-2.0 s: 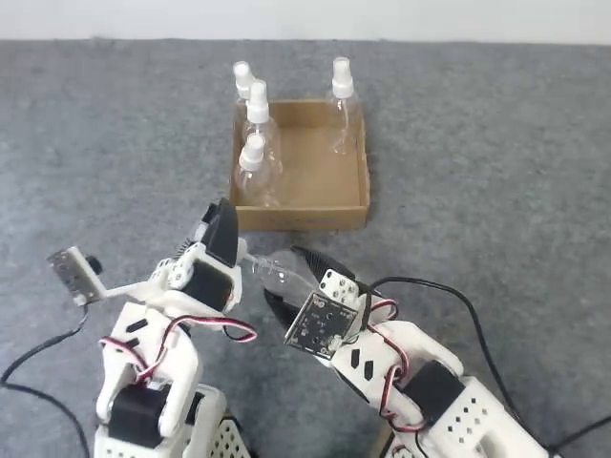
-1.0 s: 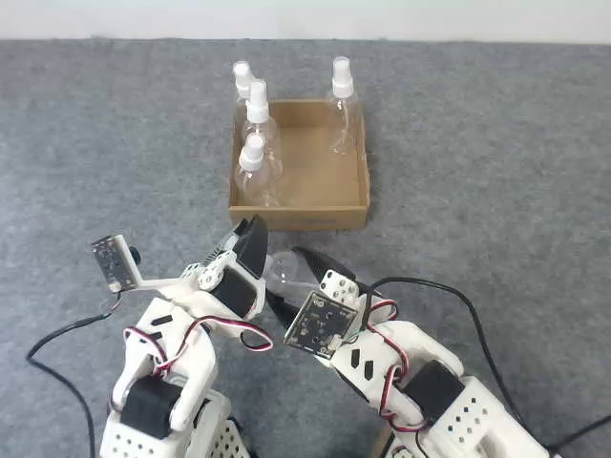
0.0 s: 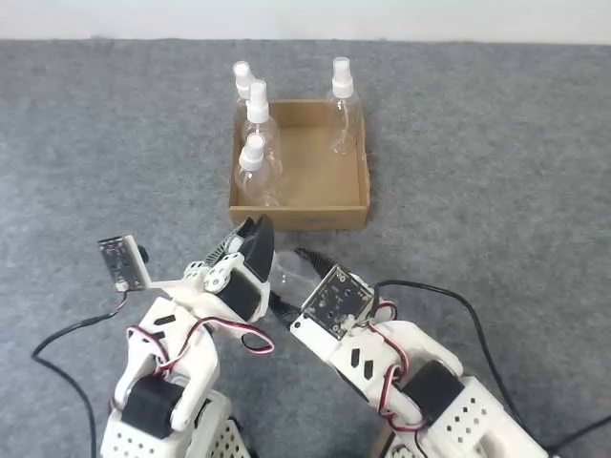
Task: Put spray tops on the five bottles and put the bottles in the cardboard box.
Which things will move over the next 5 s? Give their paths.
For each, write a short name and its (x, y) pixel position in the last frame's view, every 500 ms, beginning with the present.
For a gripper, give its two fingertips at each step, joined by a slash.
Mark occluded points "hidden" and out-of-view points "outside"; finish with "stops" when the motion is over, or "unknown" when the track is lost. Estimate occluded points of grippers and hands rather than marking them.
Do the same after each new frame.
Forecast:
clear spray bottle with white top: (284, 268) (294, 259) (301, 254) (301, 258) (302, 261) (305, 261) (305, 261) (308, 264) (307, 264) (306, 274) (291, 275)
left gripper: (249, 219)/(264, 216) (237, 219)/(275, 210) (222, 216)/(270, 201) (201, 209)/(244, 187) (180, 201)/(219, 173) (226, 214)/(272, 195) (236, 222)/(284, 207) (242, 229)/(291, 218) (237, 228)/(286, 216) (245, 231)/(296, 221) (222, 224)/(274, 210)
right gripper: (268, 291)/(295, 250) (275, 277)/(308, 240) (278, 269)/(315, 235) (275, 270)/(313, 235) (272, 272)/(310, 235) (273, 271)/(311, 233) (275, 270)/(313, 232) (275, 273)/(311, 234) (274, 273)/(310, 234) (273, 285)/(305, 242) (277, 294)/(303, 247)

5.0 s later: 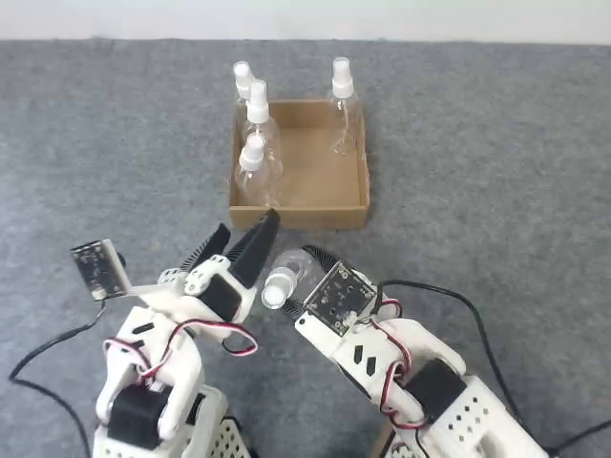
clear spray bottle with white top: (291, 275) (291, 275) (297, 263) (296, 257) (295, 260) (298, 263) (295, 273) (290, 282) (292, 277) (308, 239) (318, 196)
left gripper: (222, 224)/(274, 210) (199, 218)/(249, 199) (199, 221)/(251, 206) (205, 224)/(258, 211) (210, 216)/(260, 199) (225, 210)/(275, 197) (232, 213)/(283, 201) (218, 210)/(268, 195) (188, 207)/(231, 182) (178, 204)/(220, 177) (166, 202)/(205, 173)
right gripper: (277, 294)/(303, 247) (277, 294)/(303, 247) (280, 276)/(313, 242) (282, 269)/(316, 239) (277, 275)/(311, 237) (273, 275)/(306, 240) (267, 287)/(300, 252) (265, 296)/(295, 258) (271, 292)/(301, 254) (282, 250)/(320, 215) (287, 200)/(332, 169)

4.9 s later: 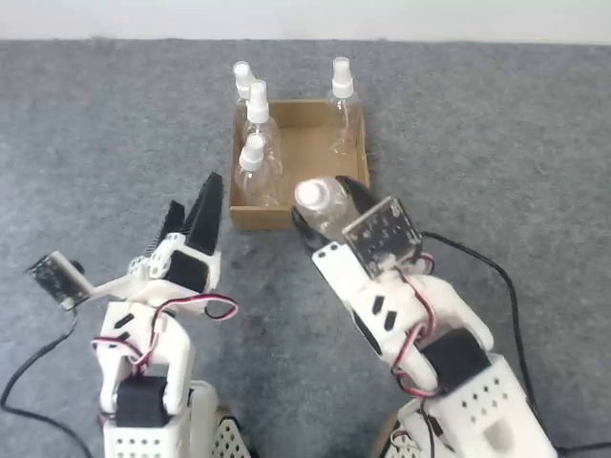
clear spray bottle with white top: (324, 204) (298, 165) (317, 141) (330, 146) (327, 150) (327, 157) (327, 157) (327, 157) (332, 159) stops
left gripper: (175, 201)/(216, 174) (130, 207)/(160, 169) (126, 208)/(156, 169) stops
right gripper: (292, 208)/(337, 177) (268, 170)/(312, 140) (288, 142)/(332, 121) (305, 143)/(348, 131) (305, 147)/(347, 136) (305, 158)/(347, 145) (305, 158)/(347, 145) (305, 157)/(347, 145) (310, 159)/(352, 146) stops

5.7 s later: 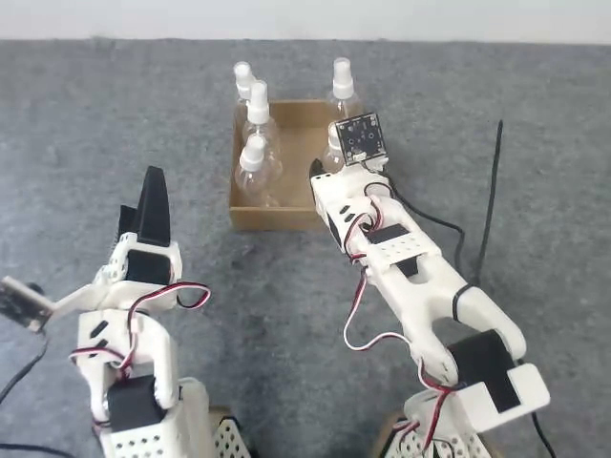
left gripper: (124, 205)/(155, 167) (124, 205)/(155, 167) (124, 205)/(155, 167) (124, 205)/(155, 167) (124, 205)/(154, 168) (121, 202)/(132, 192) (129, 200)/(134, 196) (150, 200)/(155, 197) (191, 201)/(196, 199) (196, 197)/(201, 196) (199, 197)/(204, 197)
right gripper: (316, 159)/(358, 146) (322, 155)/(359, 143) (328, 151)/(361, 141) (337, 147)/(355, 142) (345, 152)/(356, 148) (348, 156)/(359, 153) (354, 163)/(364, 161) (363, 171)/(372, 168) (367, 179)/(377, 175) (362, 188)/(374, 184) (370, 206)/(382, 204)

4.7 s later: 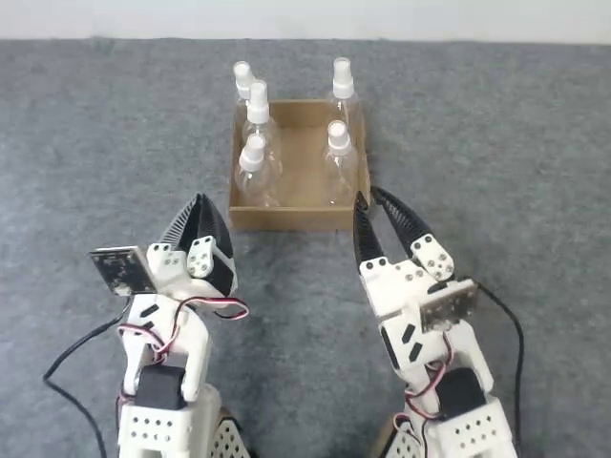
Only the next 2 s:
left gripper: (198, 195)/(203, 195) (200, 198)/(204, 198) (204, 252)/(211, 250) (208, 295)/(216, 291) (208, 295)/(216, 291)
right gripper: (360, 191)/(372, 187) (376, 217)/(388, 215) (379, 262)/(393, 260) (382, 302)/(397, 300) (384, 316)/(399, 314)

